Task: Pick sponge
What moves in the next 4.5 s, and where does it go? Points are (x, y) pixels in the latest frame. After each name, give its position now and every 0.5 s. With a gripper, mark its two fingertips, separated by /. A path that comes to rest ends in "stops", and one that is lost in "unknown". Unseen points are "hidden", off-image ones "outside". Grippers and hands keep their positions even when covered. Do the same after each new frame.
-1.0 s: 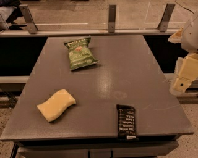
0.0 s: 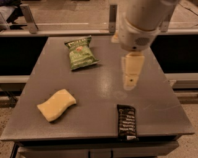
yellow sponge: (57, 105) (57, 105) (57, 105) (57, 105) (57, 105) (57, 105) (57, 105) (56, 106) (55, 103) (54, 93)
robot gripper: (128, 88)/(113, 41) (93, 100)/(66, 58) (77, 108)/(49, 75) (69, 111)/(45, 85) (73, 115)/(44, 86) (76, 119)/(44, 86) (73, 118)/(46, 90) (66, 112)/(52, 98) (65, 109)/(52, 95) (65, 99)/(53, 85)

